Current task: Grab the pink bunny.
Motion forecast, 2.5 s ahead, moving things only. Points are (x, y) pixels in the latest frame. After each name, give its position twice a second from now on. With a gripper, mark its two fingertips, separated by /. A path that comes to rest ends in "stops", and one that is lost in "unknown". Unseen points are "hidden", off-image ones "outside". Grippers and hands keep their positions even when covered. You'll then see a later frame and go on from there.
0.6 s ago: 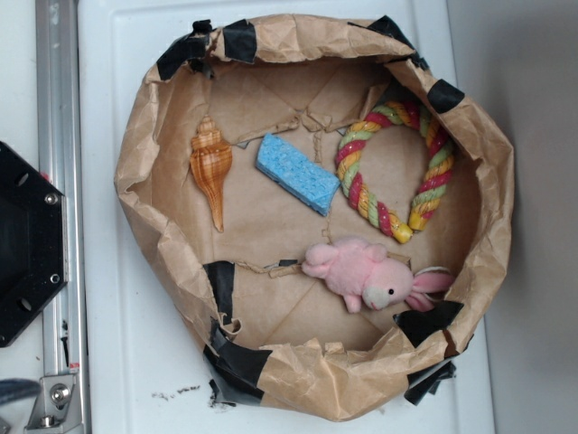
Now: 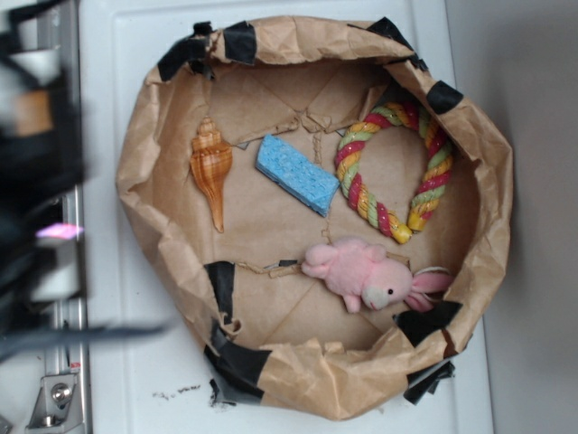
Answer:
pink plush bunny: (370, 275) (370, 275) (370, 275) (388, 271) (364, 247) (325, 210)
black robot gripper: outside (309, 220)/(325, 131) (329, 299)/(360, 224) (362, 283)/(381, 243) (337, 259)/(350, 225) (302, 230)/(311, 192)

